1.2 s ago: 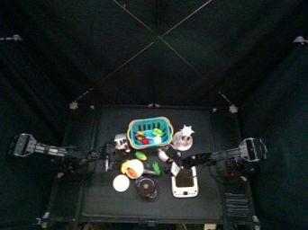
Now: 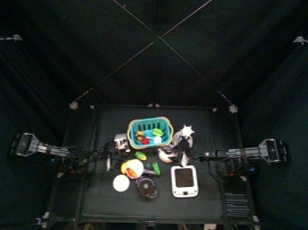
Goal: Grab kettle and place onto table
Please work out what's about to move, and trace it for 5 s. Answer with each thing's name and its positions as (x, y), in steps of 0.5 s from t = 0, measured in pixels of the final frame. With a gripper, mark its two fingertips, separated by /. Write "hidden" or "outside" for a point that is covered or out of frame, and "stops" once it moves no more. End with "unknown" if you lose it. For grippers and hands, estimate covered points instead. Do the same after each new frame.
white kettle with black handle: (167, 154) (167, 154) (167, 154) (167, 154) (167, 155) (168, 162) (175, 171) (180, 174) (183, 174) (186, 174) (185, 176)
robot's right gripper: (169, 158)/(173, 149) (171, 154)/(176, 146) (170, 154)/(174, 146) (170, 152)/(173, 147) (170, 156)/(172, 151) (174, 159)/(175, 155) (182, 169)/(183, 164) (185, 172)/(186, 167) (191, 172)/(193, 167) (189, 174)/(190, 169) (186, 175)/(187, 170)

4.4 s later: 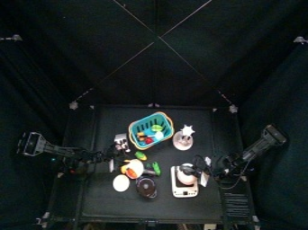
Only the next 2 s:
robot's right gripper: (189, 174)/(190, 169) (186, 176)/(187, 170) (188, 177)/(189, 171) (186, 181)/(188, 170) (186, 171)/(189, 160)

